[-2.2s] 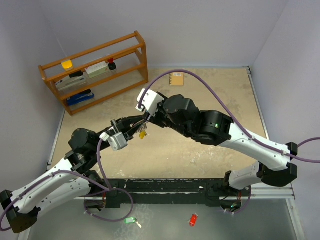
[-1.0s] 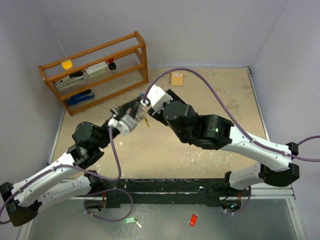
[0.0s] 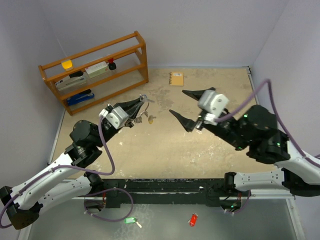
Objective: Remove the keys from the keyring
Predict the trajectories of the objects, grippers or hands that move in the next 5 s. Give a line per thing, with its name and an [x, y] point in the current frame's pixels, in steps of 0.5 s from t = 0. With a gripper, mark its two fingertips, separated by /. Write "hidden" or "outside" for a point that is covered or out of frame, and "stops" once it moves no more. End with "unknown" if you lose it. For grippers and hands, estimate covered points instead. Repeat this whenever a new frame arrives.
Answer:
large metal keyring with clips: [142, 112] [156, 117] [157, 118] [156, 117] [156, 118] [156, 118] [158, 119] [158, 121] [158, 121] [157, 121] [155, 124]
key with blue tag: [146, 98] [158, 104] [160, 104] [158, 103] [159, 103] [160, 103] [164, 103] [164, 103] [163, 105] [163, 107] [160, 110]
key with yellow tag: [151, 119] [162, 125] hidden [162, 130] [160, 130] [161, 131] [161, 131] [162, 133] [160, 134] [157, 136] [157, 139]
robot's left gripper: [144, 97]/[146, 98] [160, 104]/[161, 105] [162, 104]/[163, 105] [160, 103]/[161, 104] [161, 103]/[161, 105] [162, 104]/[162, 105] [163, 104]/[163, 105] [165, 108]/[165, 109] [161, 109]/[162, 111] stops
robot's right gripper: [168, 108]/[179, 90] [153, 117]/[162, 101] [158, 114]/[166, 101] [158, 111]/[164, 101] [159, 109]/[164, 101] [162, 106]/[164, 103] [163, 104]/[163, 104] [167, 100]/[167, 100] [165, 101]/[165, 101] [163, 104]/[163, 104] [161, 105]/[161, 105]

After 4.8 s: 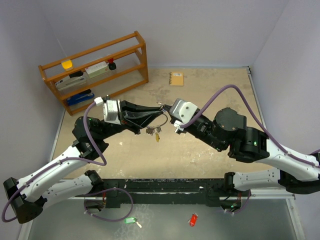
large metal keyring with clips: [157, 121] [152, 128] [148, 135] [146, 141] [148, 142] [151, 138] [153, 132] [154, 130] [154, 128] [155, 131] [156, 131]
key with blue tag: [162, 107] [155, 115] [148, 123] [146, 130] [152, 133] [158, 129] [160, 123] [161, 120] [161, 118] stops
key with yellow tag: [158, 136] [155, 142] [153, 148] [147, 157] [149, 153] [154, 148] [156, 144] [155, 143] [155, 141] [157, 147] [158, 144]
robot's left gripper: [162, 109]/[163, 111] [160, 106]/[161, 108] [155, 109]/[156, 110] [147, 132]/[147, 135] [151, 134]/[151, 137] [152, 131]/[152, 133] [158, 120]/[158, 122] stops
robot's right gripper: [163, 105]/[163, 105] [157, 104]/[157, 104] [153, 103]/[153, 103] [148, 111]/[148, 111] [166, 105]/[172, 95] [173, 114]/[182, 97] [159, 128]/[167, 105] [158, 125]/[163, 108] [159, 120]/[163, 110] [161, 114]/[163, 110] [159, 120]/[164, 107]

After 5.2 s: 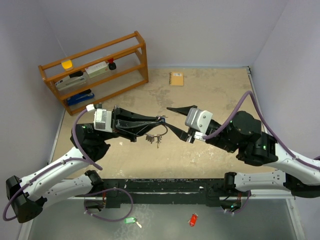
large metal keyring with clips: [157, 131] [157, 130] [157, 132] [156, 135] [160, 135] [159, 136] [159, 136] [159, 134] [156, 134] [153, 135] [142, 125]
key with blue tag: [162, 118] [161, 117] [162, 118] [164, 120] [164, 119] [162, 120] [159, 119] [158, 118] [153, 118] [150, 121] hidden
key with yellow tag: [158, 143] [159, 142] [160, 144] [159, 148] [164, 149] [163, 152] [163, 151] [163, 148] [160, 147] [156, 145] [143, 144]
robot's left gripper: [160, 119]/[160, 121] [160, 119]/[160, 121] [161, 121]/[161, 124] [159, 125]/[159, 127] [165, 124]/[164, 126] [162, 126]/[161, 128] [160, 125]/[159, 127] [160, 124]/[159, 126] [157, 125]/[156, 127] [146, 129]/[146, 132] [144, 111]/[144, 113]
robot's right gripper: [160, 120]/[165, 108] [158, 115]/[158, 115] [160, 115]/[160, 115] [161, 117]/[161, 117] [162, 114]/[162, 114] [157, 116]/[157, 116] [152, 114]/[152, 114] [150, 113]/[150, 113] [145, 115]/[145, 115] [133, 129]/[133, 129] [150, 125]/[150, 125]

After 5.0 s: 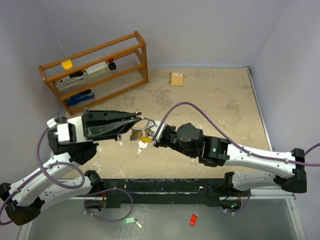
large metal keyring with clips: [142, 127] [150, 109] [156, 112] [154, 114] [155, 114] [158, 112] [160, 109] [163, 112] [165, 113] [164, 112] [163, 111]
key with blue tag: hidden [178, 94] hidden hidden [193, 116] [193, 115] hidden [193, 115] stops
key with yellow tag: [143, 145] [149, 122] [152, 127] [152, 123] [159, 122] [165, 126] [165, 124] [165, 125] [168, 124] [167, 122] [166, 121]
robot's left gripper: [142, 113]/[142, 116] [154, 96]/[155, 98] [160, 101]/[161, 101] [156, 103]/[157, 104] [158, 103]/[159, 103] [162, 99]/[163, 99] [163, 97]/[164, 98] [166, 101]/[167, 101] [168, 101]/[169, 102] [168, 100]/[169, 101] [167, 99]/[168, 100]
robot's right gripper: [148, 127]/[148, 127] [182, 87]/[182, 87] [206, 89]/[206, 89] [198, 112]/[198, 112] [193, 113]/[201, 112] [182, 113]/[190, 110] [168, 127]/[174, 121] [162, 128]/[167, 121] [161, 125]/[164, 121] [162, 121]/[163, 120] [160, 120]/[162, 118]

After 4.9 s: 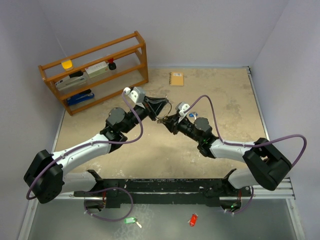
large metal keyring with clips: [163, 111] [161, 109] [176, 107] [170, 109] [173, 115] [174, 115] [176, 113] [174, 113] [173, 113] stops
key with yellow tag: [166, 121] [165, 120] hidden [176, 101] [177, 106] stops
robot's left gripper: [167, 99]/[168, 100] [165, 97]/[166, 98] [147, 94]/[159, 100] [150, 99]/[161, 104] [161, 101]/[166, 106] [167, 105]/[171, 113] [172, 107]/[177, 116] [172, 104]/[178, 111] [172, 100]/[176, 105] [173, 100]/[175, 102] [171, 103]/[172, 104]
robot's right gripper: [161, 120]/[162, 118] [161, 119]/[161, 119] [175, 105]/[175, 105] [175, 100]/[175, 100] [176, 104]/[176, 104] stops

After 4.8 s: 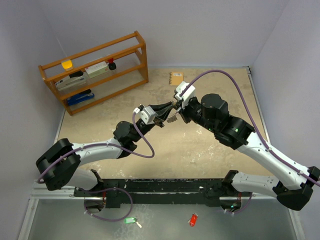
large metal keyring with clips: [173, 112] [169, 113] [167, 113] [164, 110] [160, 107] [158, 113] [159, 122] [159, 124] stops
key with yellow tag: [176, 106] [176, 105] [174, 106] [169, 110] hidden hidden hidden hidden [180, 104] stops
robot's left gripper: [174, 102]/[175, 103] [170, 103]/[171, 104] [169, 101]/[170, 102] [167, 100]/[168, 101] [161, 95]/[162, 95] [154, 101]/[155, 101] [160, 117]/[161, 117] [156, 117]/[157, 117] [155, 110]/[156, 111] [147, 111]/[155, 112] [135, 102]/[147, 103]
robot's right gripper: [174, 105]/[174, 105] [175, 104]/[175, 104] [172, 106]/[172, 106] [170, 107]/[170, 107] [165, 115]/[165, 115] [179, 101]/[179, 101] [191, 95]/[191, 95] [181, 99]/[181, 99] [178, 102]/[178, 102] [176, 102]/[180, 101] [190, 94]/[197, 92]

